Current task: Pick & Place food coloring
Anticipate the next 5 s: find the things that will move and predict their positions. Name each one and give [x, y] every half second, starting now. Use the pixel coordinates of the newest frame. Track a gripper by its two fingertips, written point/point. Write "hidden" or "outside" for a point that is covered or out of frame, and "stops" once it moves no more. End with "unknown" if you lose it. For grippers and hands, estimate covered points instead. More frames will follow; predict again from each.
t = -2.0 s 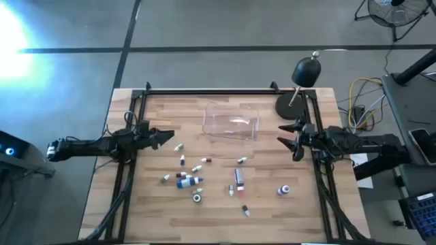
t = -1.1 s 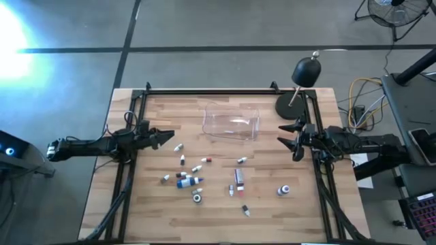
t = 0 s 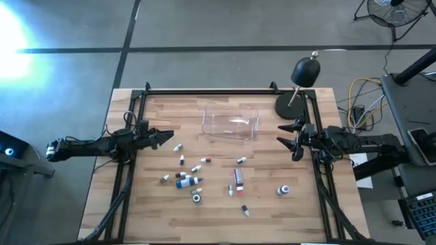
robot's right gripper: [276, 138]/[277, 128] [277, 136]/[277, 128] [277, 122]/[277, 121] [255, 158]/[259, 154] [256, 168]/[255, 157] [247, 170]/[244, 162] [247, 165]/[244, 156] [245, 161]/[243, 153] [244, 164]/[242, 156] [245, 165]/[244, 157] [245, 168]/[244, 162]

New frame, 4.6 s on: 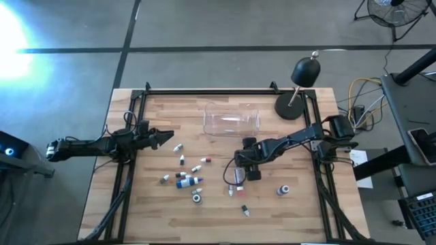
robot's right gripper: [245, 165]/[244, 157] [244, 167]/[244, 162] [242, 167]/[243, 162] [243, 163]/[244, 161] [245, 139]/[246, 138] [248, 127]/[255, 122] [268, 171]/[273, 161] [282, 187]/[283, 175] [288, 192]/[287, 180] [287, 196]/[285, 182] [286, 195]/[285, 184]

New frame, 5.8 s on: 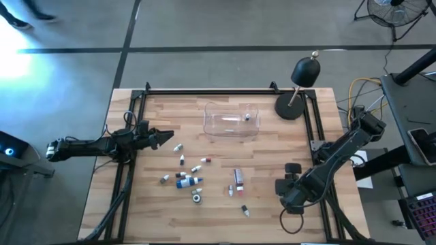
purple food coloring bottle: hidden hidden [261, 157] hidden hidden hidden hidden [249, 134] stops
robot's right gripper: [285, 194]/[285, 186] [284, 191]/[286, 186] [263, 156]/[267, 153] [254, 118]/[259, 116] [247, 129]/[251, 126] [247, 132]/[252, 129] [247, 131]/[254, 124] [247, 161]/[252, 152] [242, 182]/[251, 179] [235, 192]/[244, 190] [235, 188]/[244, 186]

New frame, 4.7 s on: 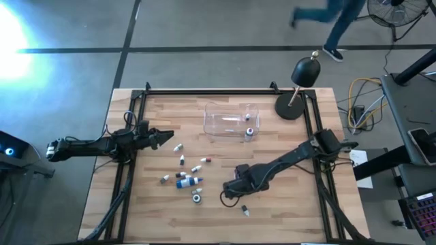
pink-capped food coloring bottle: hidden hidden hidden hidden [261, 184] [286, 198] [294, 206] [293, 206] stops
robot's right gripper: [237, 191]/[246, 189] [236, 189]/[244, 188] [238, 187]/[245, 186] [239, 187]/[243, 186] [264, 189]/[268, 187] [290, 205]/[295, 202] [298, 212]/[302, 209] [296, 213]/[303, 208] [293, 211]/[300, 206] [287, 207]/[296, 198] [264, 181]/[272, 171]

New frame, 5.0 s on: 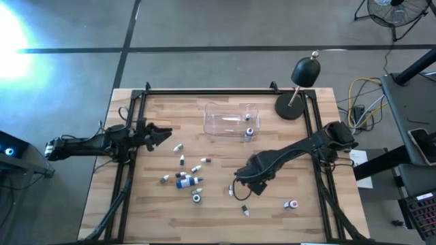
robot's left gripper: [172, 130]/[173, 133] [172, 144]/[172, 149] [177, 153]/[176, 160] [186, 167]/[185, 175] [193, 189]/[192, 197] [194, 196]/[193, 204] [198, 194]/[197, 202] [200, 195]/[200, 203] [200, 196]/[200, 201] [199, 196]/[199, 200] [212, 172]/[212, 176]
robot's right gripper: [264, 181]/[272, 171] [241, 186]/[247, 175] [233, 169]/[242, 159] [246, 147]/[256, 138] [254, 147]/[262, 136] [255, 149]/[263, 137] [256, 150]/[263, 138] [257, 150]/[264, 139] [257, 151]/[264, 139] [257, 151]/[264, 139] [268, 149]/[274, 138]

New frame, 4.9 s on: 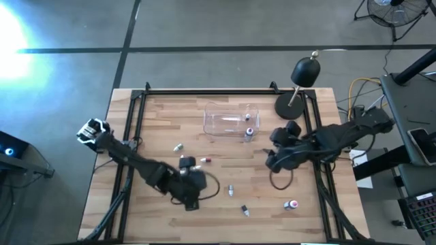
robot's left gripper: [206, 181]/[207, 184] [215, 112]/[218, 115] [216, 107]/[218, 109] [215, 110]/[217, 112] [213, 109]/[215, 111] [212, 106]/[216, 111] [216, 98]/[220, 104] [221, 122]/[223, 129] [223, 128]/[226, 134] stops
robot's right gripper: [263, 149]/[270, 138] [276, 149]/[282, 138] [275, 142]/[283, 135] [275, 140]/[284, 134] [274, 140]/[284, 134] [274, 140]/[284, 135] [281, 160]/[288, 152] [295, 198]/[297, 186] [297, 205]/[298, 192] [299, 201]/[301, 189] [295, 212]/[295, 199]

